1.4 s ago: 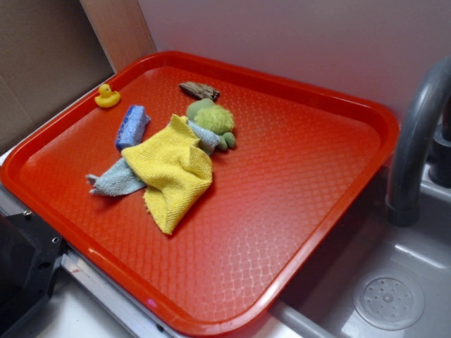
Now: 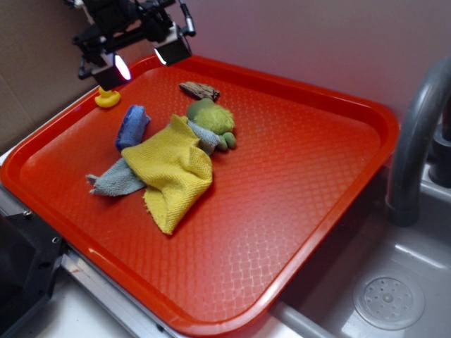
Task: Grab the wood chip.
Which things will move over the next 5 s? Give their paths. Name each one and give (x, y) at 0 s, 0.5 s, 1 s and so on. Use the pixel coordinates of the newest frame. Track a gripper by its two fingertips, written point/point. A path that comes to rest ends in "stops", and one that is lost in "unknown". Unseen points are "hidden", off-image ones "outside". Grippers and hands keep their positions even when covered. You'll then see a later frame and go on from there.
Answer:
brown wood chip: (200, 91) (200, 91) (200, 91) (206, 85) (209, 81) (204, 83) (192, 92) (192, 92) (192, 92) (192, 92) (182, 98)
blue sponge: (132, 128) (132, 128) (132, 128) (130, 131) (131, 131) (130, 131) (97, 159) stops
robot's right gripper: (132, 75)/(180, 55) (140, 75)/(187, 55) (151, 79)/(196, 59) (181, 91)/(223, 75) (180, 89)/(222, 73) (178, 97)/(220, 83) (140, 114)/(185, 102) (149, 94)/(194, 80) (163, 76)/(205, 55) (171, 83)/(212, 63) (171, 101)/(213, 85)

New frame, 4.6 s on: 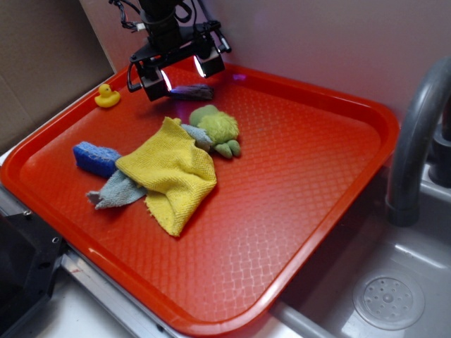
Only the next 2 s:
brown wood chip: (192, 92) (180, 99) (187, 97) (190, 97) (182, 103)
robot's right gripper: (171, 85)/(212, 65) (171, 103)/(213, 87) (181, 105)/(219, 92) (188, 104)/(213, 95) (186, 102)/(211, 96)

